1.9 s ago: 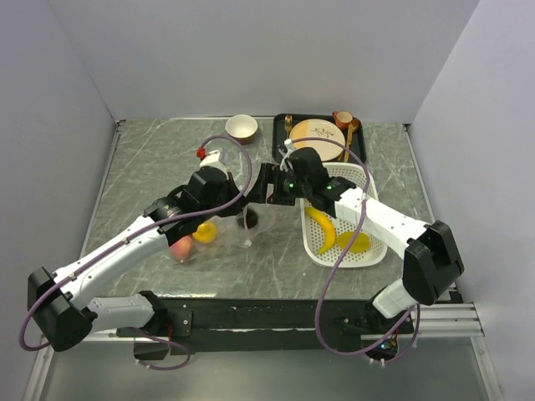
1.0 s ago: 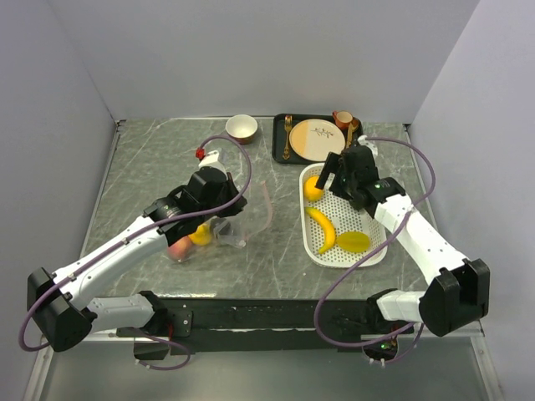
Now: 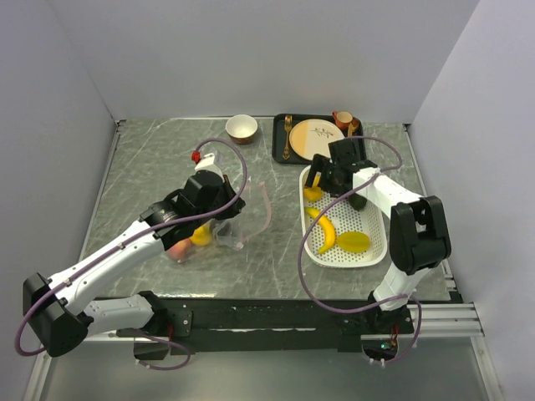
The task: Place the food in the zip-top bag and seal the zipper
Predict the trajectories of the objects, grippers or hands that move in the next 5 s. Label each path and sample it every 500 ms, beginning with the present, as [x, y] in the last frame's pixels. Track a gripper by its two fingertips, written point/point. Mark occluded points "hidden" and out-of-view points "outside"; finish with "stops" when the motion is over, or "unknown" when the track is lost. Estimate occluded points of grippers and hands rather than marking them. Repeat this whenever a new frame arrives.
round orange: [313, 190] [313, 190] [316, 190] [321, 193] [324, 191] [317, 190] [326, 185] stops
robot's right gripper: [307, 186]/[331, 194] [308, 184]/[330, 192] [311, 186]/[326, 192] [317, 197]/[334, 203] [319, 191]/[340, 198] [314, 187]/[335, 195] [312, 188]/[332, 196] [317, 180]/[338, 189] [316, 183]/[337, 195] [317, 182]/[339, 193] [319, 177]/[340, 190]

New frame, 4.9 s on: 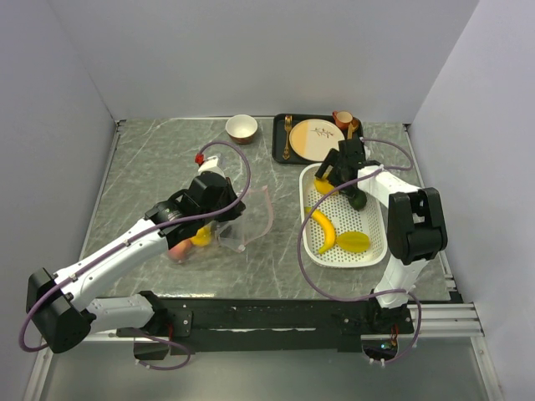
round orange: [325, 184] [324, 184] [324, 184] [328, 186] [331, 187] [332, 186] [328, 187] [292, 200] [269, 221] [252, 224] [235, 230]
robot's right gripper: [319, 178]/[340, 191] [320, 176]/[340, 188] [322, 178]/[338, 188] [320, 182]/[339, 193] [322, 184]/[342, 195] [323, 185]/[341, 194] [324, 182]/[342, 191] [280, 201]/[299, 205] [258, 224]/[277, 223] [247, 224]/[266, 223] [247, 217]/[270, 216]

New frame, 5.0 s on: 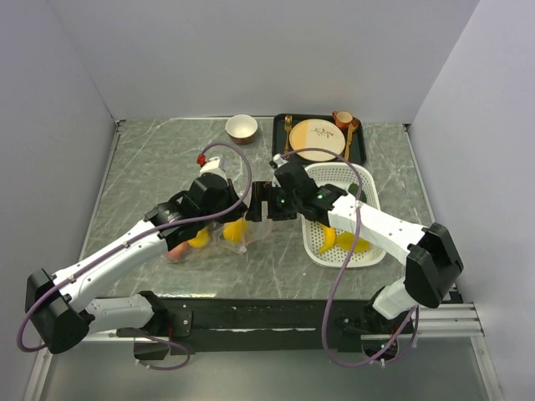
dark green avocado: [357, 195] hidden [357, 197] [357, 197] [357, 197] [356, 196] [354, 195] [350, 197] [347, 199] [347, 200] [324, 194]
robot's right gripper: [247, 217]/[270, 216] [323, 189]/[349, 200] [346, 199]/[372, 209] [340, 192]/[364, 200] [343, 192]/[366, 199] [345, 190]/[367, 197] [347, 191]/[364, 196] [343, 192]/[360, 197] [339, 196]/[356, 202] [338, 197]/[354, 203] [315, 188]/[331, 193]

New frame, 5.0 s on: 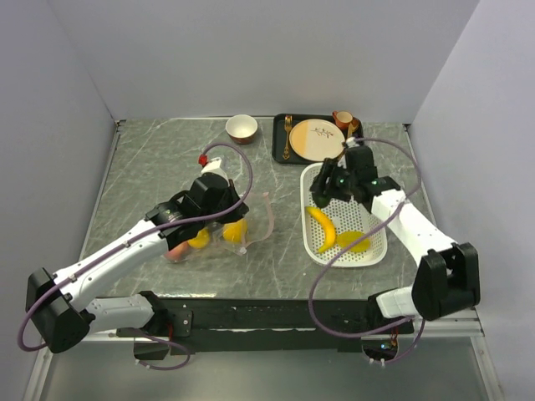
round orange: [234, 231] [234, 231] [233, 230] [232, 230] [232, 230] [231, 230] [224, 234] stops
dark green avocado: [322, 194] [279, 210] [264, 215] [268, 214] [269, 219] [259, 217] [246, 225] stops
robot's right gripper: [311, 189]/[327, 194] [269, 209]/[283, 211] [254, 215]/[268, 216] [267, 203]/[284, 204] [264, 212]/[280, 214] [249, 214]/[265, 216] [242, 212]/[265, 213] [304, 190]/[330, 198] [336, 219]/[356, 231] [345, 223]/[364, 240] [346, 215]/[364, 234]

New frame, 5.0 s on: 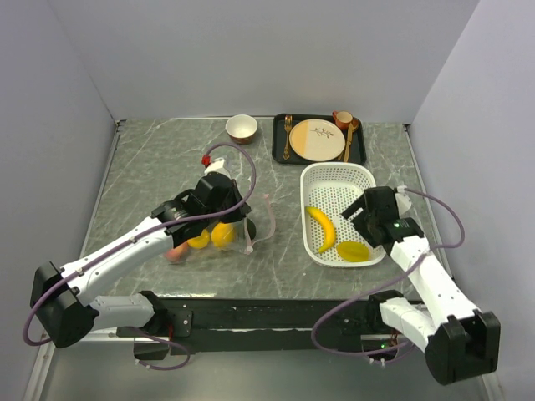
yellow banana: [325, 229] [325, 229] [326, 230] [326, 231] [326, 231] [327, 224] [331, 203] [314, 210] [293, 220] [281, 227] [286, 229]
yellow-green starfruit: [353, 251] [344, 254] [341, 256] [339, 256] stops
robot's right gripper: [346, 215]/[364, 234] [344, 232]/[360, 253] [340, 233]/[358, 252] [331, 225]/[352, 236] [324, 227]/[342, 234] [327, 227]/[335, 230] [332, 205]/[339, 208] [311, 204]/[318, 206] [288, 221]/[295, 221] [283, 225]/[290, 224] [287, 224]/[295, 223]

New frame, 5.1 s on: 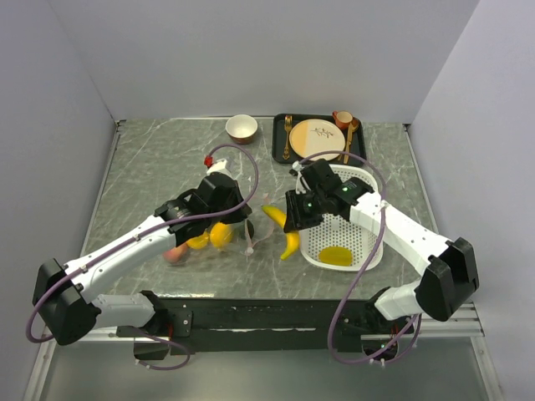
yellow banana: [287, 230] [278, 229] [268, 222] [257, 217] [250, 219] stops
yellow-green starfruit: [335, 256] [335, 256] [335, 256] [335, 256] [335, 256] [335, 256] [335, 256] [335, 256] [334, 256] [330, 253] [326, 250]
robot's right gripper: [286, 230]/[293, 229] [271, 222]/[278, 220] [256, 209]/[264, 207] [254, 212]/[261, 212] [244, 213]/[255, 215] [251, 211]/[273, 212] [326, 217]/[351, 231] [330, 229]/[352, 248] [329, 236]/[351, 255] [323, 238]/[346, 255] [319, 232]/[335, 242]

